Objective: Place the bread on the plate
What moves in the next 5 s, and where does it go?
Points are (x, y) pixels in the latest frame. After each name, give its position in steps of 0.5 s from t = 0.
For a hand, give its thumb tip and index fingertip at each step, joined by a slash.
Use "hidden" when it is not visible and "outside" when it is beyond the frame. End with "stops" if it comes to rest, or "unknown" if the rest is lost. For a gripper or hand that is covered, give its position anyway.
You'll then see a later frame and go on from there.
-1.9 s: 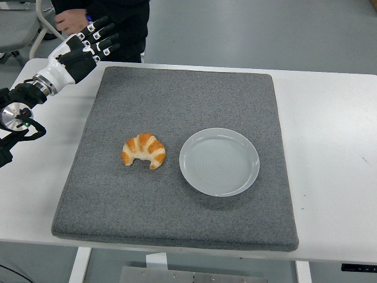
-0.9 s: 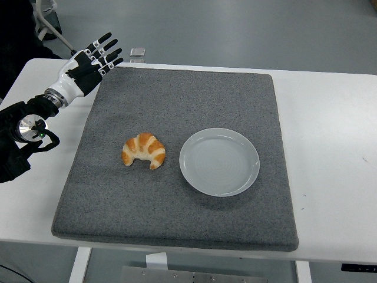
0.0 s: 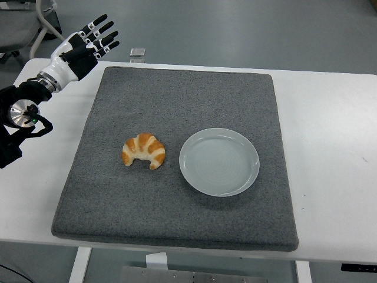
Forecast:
croissant: (144, 150) (144, 150) (144, 150) (144, 150) (144, 150) (144, 150) (145, 150) (146, 145) (142, 132) (114, 95) (80, 16)
black and white robot hand: (112, 39)/(107, 16) (127, 24)/(121, 0) (155, 70)/(172, 26) (149, 118)/(173, 81) (138, 144)/(164, 108) (140, 156)/(163, 120) (148, 164)/(169, 131) (154, 159)/(171, 136) (151, 140)/(164, 126) (125, 101)/(136, 86) (94, 19)/(103, 13)

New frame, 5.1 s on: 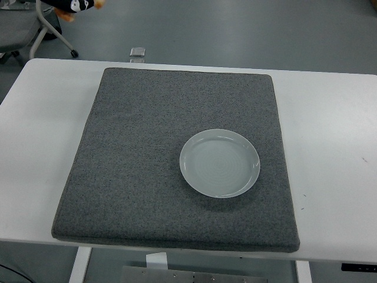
croissant: (78, 0) (181, 8) (215, 119) (219, 147) (225, 156) (224, 158) (223, 157) stops
black and white robot hand: (94, 2)/(102, 0) (194, 17)/(208, 2) (223, 131)/(241, 120) (227, 157)/(243, 146) (233, 166)/(248, 155) (230, 170)/(247, 155) (226, 174)/(248, 147) (215, 165)/(237, 131) (225, 125)/(245, 81) (206, 59)/(207, 19) (170, 18)/(163, 0)

